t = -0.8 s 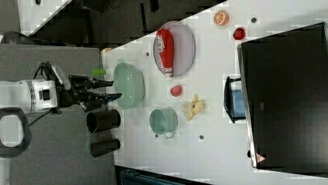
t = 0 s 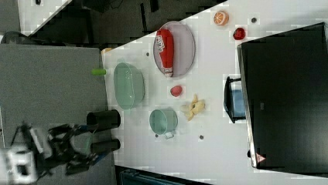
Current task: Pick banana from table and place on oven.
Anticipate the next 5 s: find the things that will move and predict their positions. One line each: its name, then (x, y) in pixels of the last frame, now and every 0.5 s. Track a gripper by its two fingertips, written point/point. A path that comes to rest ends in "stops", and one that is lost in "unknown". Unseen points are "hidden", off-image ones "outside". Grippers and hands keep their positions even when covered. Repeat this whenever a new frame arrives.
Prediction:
yellow plush peeled banana: (194, 107) (194, 107) (194, 107) (193, 107) (193, 106) (164, 105) (136, 103) (120, 102) (194, 106) (255, 108) (265, 103)
black two-finger gripper: (95, 128)/(107, 153) (140, 113)/(152, 133) (176, 102)/(188, 117) (183, 103)/(192, 114) (190, 104)/(196, 111) (161, 101)/(168, 109) (132, 99)/(139, 107) (116, 98)/(123, 106) (188, 102)/(196, 111) (247, 105)/(256, 114) (253, 98)/(265, 111)

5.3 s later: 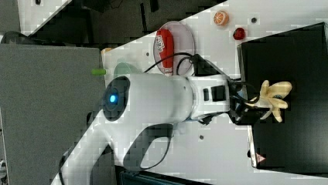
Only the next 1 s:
black two-finger gripper: (256, 95)/(270, 109) (181, 99)/(194, 117) (106, 104)/(119, 126)

